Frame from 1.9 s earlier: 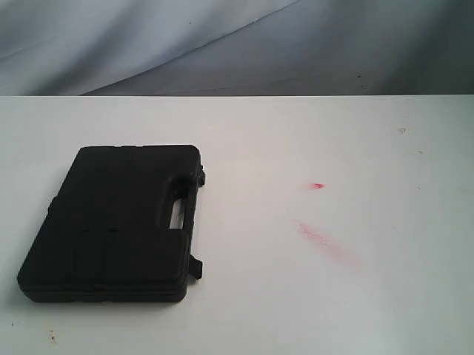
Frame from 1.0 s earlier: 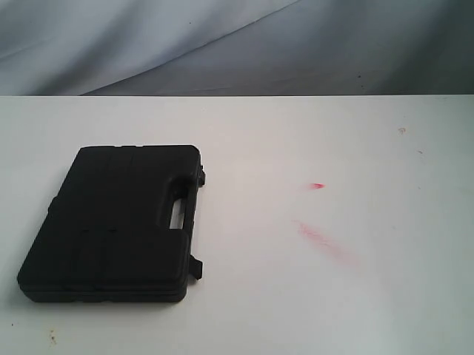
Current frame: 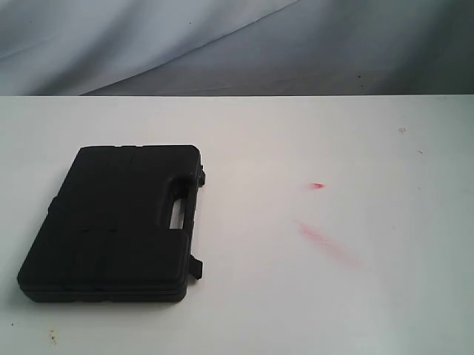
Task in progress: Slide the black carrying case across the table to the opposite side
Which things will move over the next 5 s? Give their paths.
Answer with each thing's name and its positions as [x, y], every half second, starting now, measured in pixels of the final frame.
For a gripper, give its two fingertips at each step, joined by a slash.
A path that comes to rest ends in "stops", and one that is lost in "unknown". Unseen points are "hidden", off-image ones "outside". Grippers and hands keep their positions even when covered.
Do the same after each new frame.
robot's left gripper: outside outside [100, 196]/[100, 196] [183, 188]/[183, 188] [203, 181]/[203, 181] [210, 180]/[210, 180] [196, 189]/[196, 189] [185, 182]/[209, 184] [182, 199]/[206, 202] [190, 214]/[212, 216] [193, 217]/[205, 218]

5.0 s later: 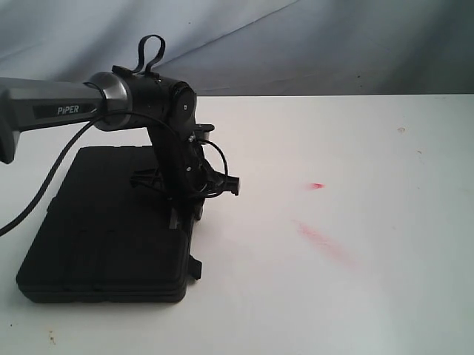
black carrying case: [118, 220] [118, 219] [142, 214] [181, 207] [197, 203] [198, 203] [197, 202] [194, 202] stops
robot's left gripper: [193, 217]/[205, 218] [194, 217]/[205, 217] [196, 218]/[206, 218] [255, 211]/[263, 211] [267, 207]/[276, 206] [266, 207]/[281, 206] [264, 205]/[295, 203] [256, 174]/[289, 174] [262, 154]/[292, 157] [242, 171]/[242, 171] [179, 174]/[179, 174]

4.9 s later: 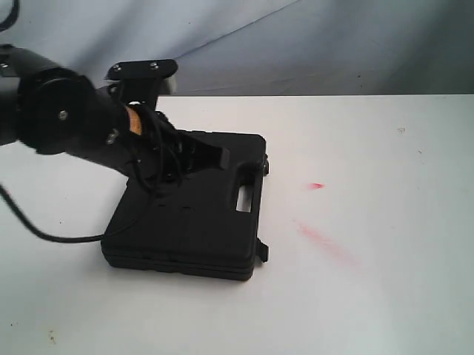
robot's left gripper: [196, 174]/[196, 174] [61, 193]/[61, 193] outside outside outside outside outside outside outside stops

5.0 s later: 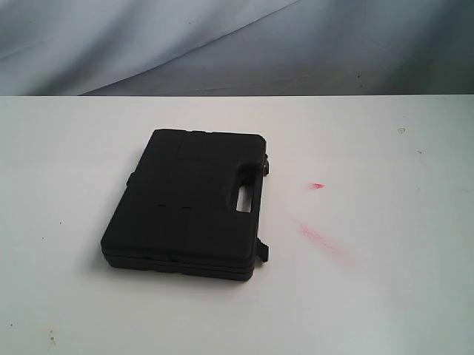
robot's right gripper: outside outside outside [423, 82]/[423, 82] [315, 109]/[315, 109] [274, 156]/[274, 156] [266, 160]/[266, 160] [259, 172]/[259, 172] [249, 171]/[269, 172] [251, 188]/[270, 189] [250, 201]/[268, 201]

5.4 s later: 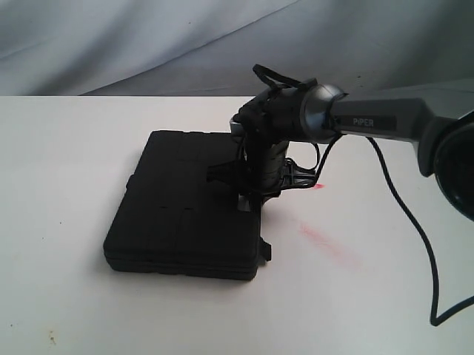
black carrying case: [192, 202] [204, 200] [235, 194] [266, 189] [293, 185] [311, 181] [328, 179] [344, 177] [353, 177] stops
robot's right gripper: [253, 201]/[263, 201] [264, 193]/[273, 193] [288, 190]/[297, 191] [326, 187]/[335, 187] [347, 182]/[356, 182] [364, 180]/[373, 180] [378, 177]/[387, 177] [395, 176]/[404, 175] [402, 175]/[412, 175] [402, 175]/[412, 175] [400, 175]/[425, 174]

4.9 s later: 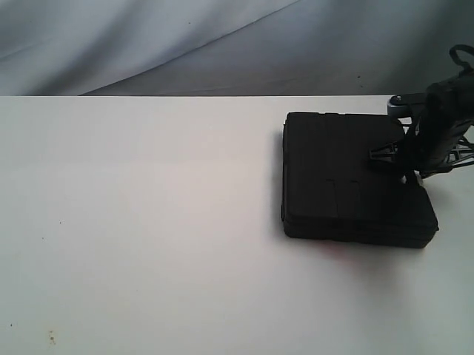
robot's right gripper: [399, 175]/[424, 174] [407, 152]/[434, 151] [405, 120]/[437, 119] [449, 130]/outside outside outside outside outside outside stops

